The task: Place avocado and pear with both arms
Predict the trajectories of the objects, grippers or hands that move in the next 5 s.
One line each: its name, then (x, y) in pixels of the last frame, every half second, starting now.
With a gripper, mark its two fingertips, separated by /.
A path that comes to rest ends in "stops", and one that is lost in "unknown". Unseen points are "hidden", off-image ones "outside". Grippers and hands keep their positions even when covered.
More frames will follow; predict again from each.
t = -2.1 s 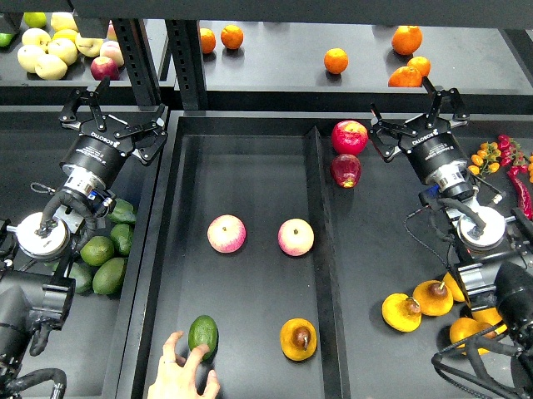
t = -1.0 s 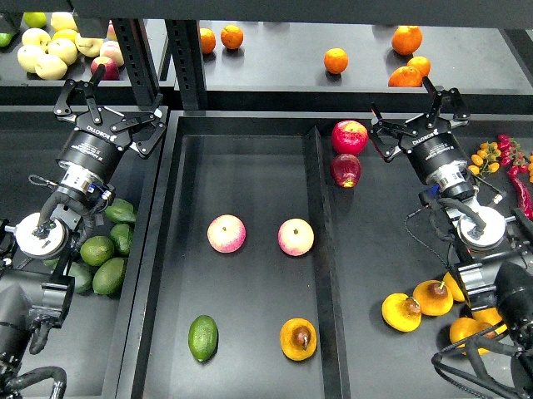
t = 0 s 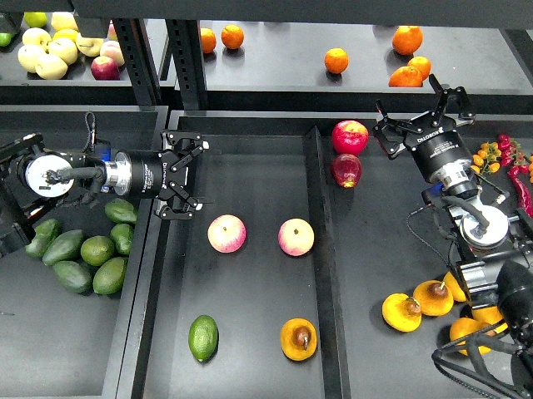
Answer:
green avocado: (203, 337) (203, 337) (203, 337) (203, 337) (203, 337) (203, 337) (203, 337) (196, 343) (195, 335) (193, 293) (141, 253)
left gripper: (211, 150)/(212, 202) (220, 175)/(211, 227) (227, 253)/(195, 290) (219, 286)/(181, 316) (214, 313)/(170, 338) (217, 318)/(176, 342) (218, 325)/(178, 348) (208, 329)/(180, 343) (206, 320)/(180, 334) (204, 277)/(178, 291) (151, 237)/(125, 253)

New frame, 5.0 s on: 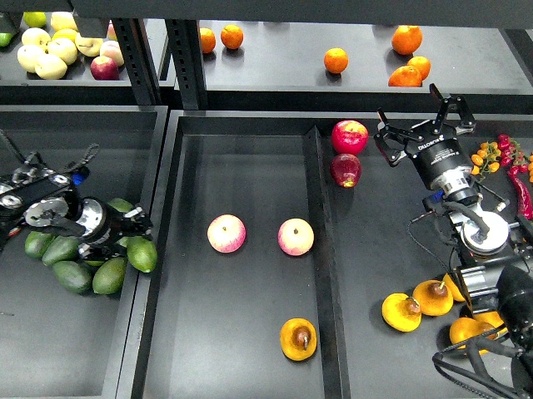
green avocado: (142, 253) (104, 254) (81, 278) (93, 311) (90, 310) (88, 314) stops
left gripper: (152, 237)/(126, 254) (114, 237)/(88, 255) (88, 250)/(62, 271) (94, 251)/(64, 277) (101, 207)/(66, 252) (157, 160)/(153, 207) (179, 100)/(222, 142) (124, 83)/(177, 113) (109, 76)/(164, 102) (107, 70)/(162, 96) (107, 68)/(163, 94)
right gripper: (379, 109)/(432, 84) (379, 110)/(432, 85) (379, 110)/(432, 85) (379, 110)/(432, 85) (379, 109)/(432, 83) (378, 107)/(431, 82) (377, 106)/(431, 81) (379, 107)/(431, 81) (373, 114)/(425, 88) (351, 152)/(385, 116) (335, 221)/(334, 171)

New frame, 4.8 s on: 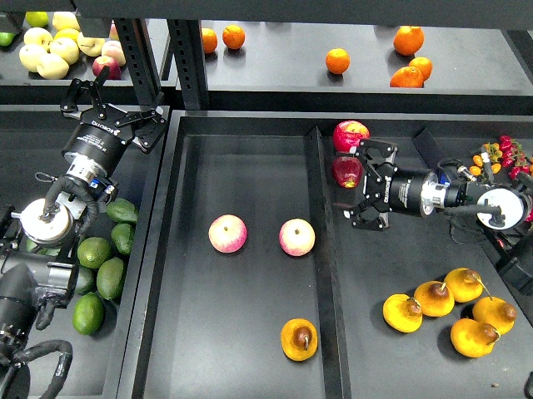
yellow pear: (298, 339) (298, 339) (298, 339) (298, 339) (298, 339) (298, 339) (297, 336) (298, 320) (328, 315) (367, 316) (375, 336)
right gripper: (334, 205)/(337, 155) (336, 256)/(326, 209) (332, 322)/(311, 276) (316, 346)/(295, 299) (310, 360)/(290, 313) (311, 363)/(292, 317) (306, 356)/(292, 316) (304, 339)/(293, 302) (333, 334)/(323, 297) (373, 335)/(363, 297) (381, 355)/(370, 316)

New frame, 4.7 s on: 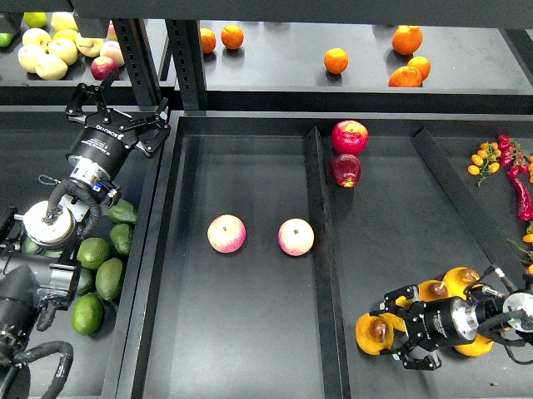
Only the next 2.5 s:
yellow pear: (375, 333) (374, 338) (374, 342) (367, 323) (356, 297) (355, 292)
right gripper: (381, 352)/(370, 313) (381, 357)/(370, 318) (381, 360)/(370, 319) (379, 306)/(379, 259) (356, 212)/(381, 170) (326, 173)/(360, 133)

